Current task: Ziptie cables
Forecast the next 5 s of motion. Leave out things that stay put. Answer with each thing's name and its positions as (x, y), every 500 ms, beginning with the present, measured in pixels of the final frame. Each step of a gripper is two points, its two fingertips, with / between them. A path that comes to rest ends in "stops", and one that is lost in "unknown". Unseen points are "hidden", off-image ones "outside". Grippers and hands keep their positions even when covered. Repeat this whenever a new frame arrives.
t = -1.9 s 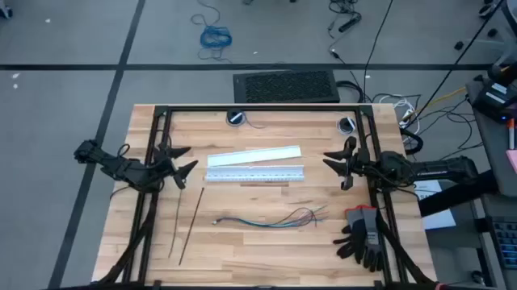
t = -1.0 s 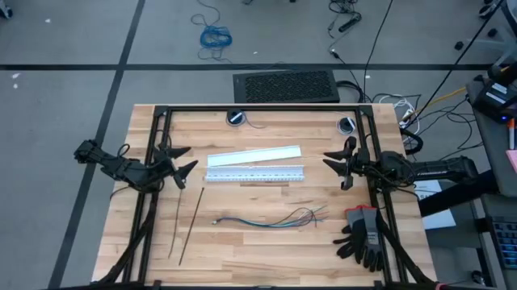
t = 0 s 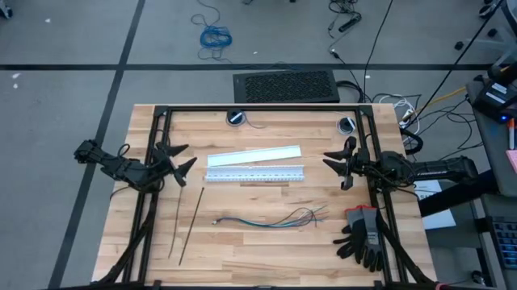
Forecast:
black zip tie: (177, 219) (177, 219) (177, 219) (177, 219) (177, 219) (177, 219) (177, 219) (177, 219) (177, 219) (178, 219) (195, 210)
robot's left gripper: (189, 145)/(197, 157) (180, 136)/(191, 148) (179, 134)/(191, 146) (179, 136)/(188, 141) (186, 140)/(194, 149) (199, 155)/(203, 162) (184, 163)/(192, 166) (181, 179)/(190, 182) (177, 189)/(186, 190) (188, 189)/(188, 189) (208, 180)/(208, 180)
robot's right gripper: (323, 159)/(324, 154) (323, 159)/(324, 154) (323, 159)/(324, 154) (323, 159)/(324, 154) (323, 159)/(324, 154) (323, 150)/(324, 145) (300, 157)/(302, 153) (290, 165)/(291, 160) (290, 175)/(291, 170) (292, 172)/(292, 171) (292, 171)/(292, 171)

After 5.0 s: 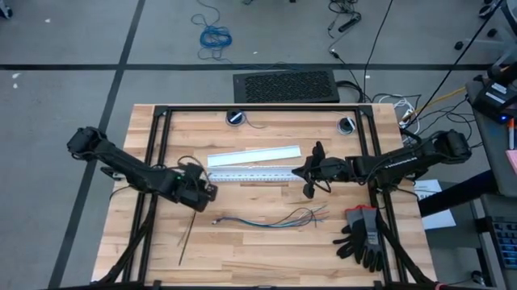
black zip tie: (195, 210) (232, 202) (248, 200) (248, 201) (248, 200) (273, 215) (286, 221) (286, 222) (284, 220) (285, 217) (285, 213)
robot's left gripper: (208, 180)/(208, 180) (259, 183)/(259, 183) (265, 181)/(265, 181) (265, 181)/(265, 181) (262, 181)/(262, 182) (264, 192)/(264, 201) (283, 209)/(280, 216) (289, 204)/(284, 211) (295, 208)/(290, 214) (292, 212)/(287, 217) (291, 212)/(291, 212)
robot's right gripper: (292, 171)/(292, 171) (277, 184)/(277, 183) (273, 179)/(273, 172) (264, 181)/(264, 175) (265, 176)/(265, 176) (287, 202)/(287, 202) (300, 205)/(300, 205) stops

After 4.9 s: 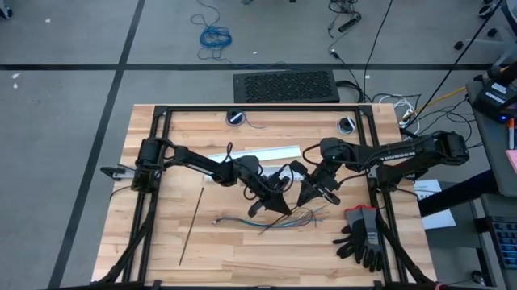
black zip tie: (285, 214) (284, 210) (283, 206) (283, 203) (283, 203) (282, 203) (280, 199) (288, 188) (287, 185) (270, 191) (257, 193)
robot's left gripper: (291, 212)/(290, 213) (292, 204)/(292, 204) (295, 186)/(295, 186) (294, 185)/(294, 185) (294, 184)/(294, 184) (293, 185)/(293, 185) (287, 195)/(287, 197) (247, 192)/(248, 198) (232, 189)/(234, 195) (228, 189)/(229, 195) (228, 205)/(228, 212)
robot's right gripper: (299, 206)/(299, 206) (293, 195)/(292, 192) (302, 170)/(303, 166) (294, 183)/(295, 179) (294, 191)/(294, 185) (293, 181)/(294, 177) (289, 178)/(289, 178) (284, 166)/(284, 166) (275, 168)/(275, 168) (264, 173)/(264, 173) (249, 167)/(249, 167)

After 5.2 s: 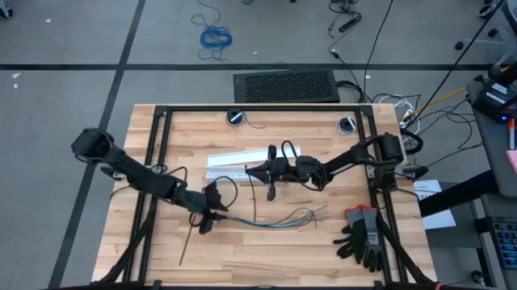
black zip tie: (253, 193) (251, 189) (251, 197) (252, 209) (254, 216) (254, 215) (256, 217) (260, 232) (264, 246) (268, 253) (271, 258)
multicolored cable bundle: (277, 221) (277, 221) (278, 220) (280, 223) (281, 223) (281, 223) (281, 223) (281, 226) (281, 228) (282, 232) (283, 235)
robot's left gripper: (228, 211)/(228, 218) (230, 211)/(230, 221) (234, 213)/(234, 214) (241, 212)/(242, 216) (250, 186)/(253, 197) (253, 191)/(253, 193) (253, 193)/(253, 194) (251, 196)/(251, 196) (261, 218)/(261, 218) (264, 221)/(264, 221) (260, 231)/(260, 231)
robot's right gripper: (246, 170)/(246, 170) (247, 164)/(247, 164) (246, 172)/(246, 172) (245, 182)/(245, 182) (246, 191)/(246, 191) (246, 191)/(246, 191) (246, 200)/(246, 197) (269, 218)/(269, 209) (282, 251)/(280, 243) (287, 259)/(285, 250) (280, 273)/(278, 265)

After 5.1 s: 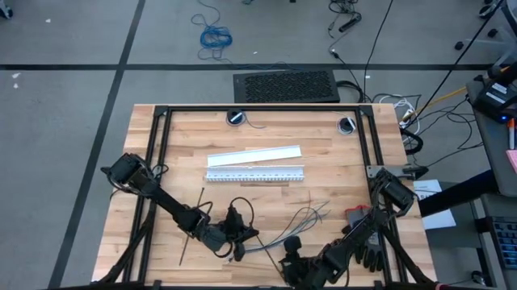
black zip tie: (271, 259) (267, 263) (269, 264) (273, 270) (272, 270) (271, 270) (272, 267) (270, 260) (263, 252) (255, 244) (250, 238)
robot's left gripper: (259, 232)/(259, 232) (261, 234)/(261, 234) (265, 235)/(265, 235) (267, 242)/(267, 242) (267, 242)/(267, 242) (267, 242)/(267, 242) (268, 239)/(268, 239) (263, 235)/(263, 235) (261, 236)/(261, 236) (260, 229)/(260, 229) (255, 218)/(255, 218)
robot's right gripper: (281, 272)/(279, 263) (291, 287)/(289, 278) (284, 286)/(282, 277) outside outside/(274, 288) outside outside (272, 283)/(272, 283) (268, 265)/(268, 265) (255, 248)/(255, 248) (254, 239)/(254, 239)

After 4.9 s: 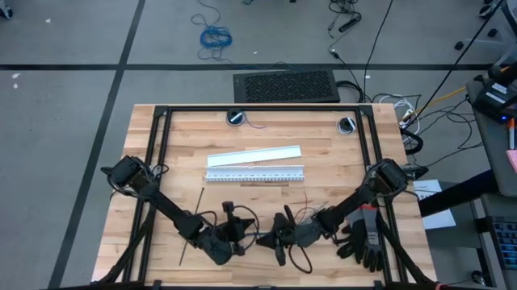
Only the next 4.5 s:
black zip tie: (251, 239) (247, 232) (247, 230) (246, 229) (243, 228) (241, 228) (242, 229) stops
robot's right gripper: (255, 241)/(255, 241) (252, 233)/(252, 233) (251, 232)/(251, 232) (248, 228)/(248, 228) (246, 221)/(246, 221) (245, 213)/(245, 213) (247, 227)/(247, 224) (250, 236)/(251, 229) (250, 231)/(250, 227) (249, 229)/(249, 227)

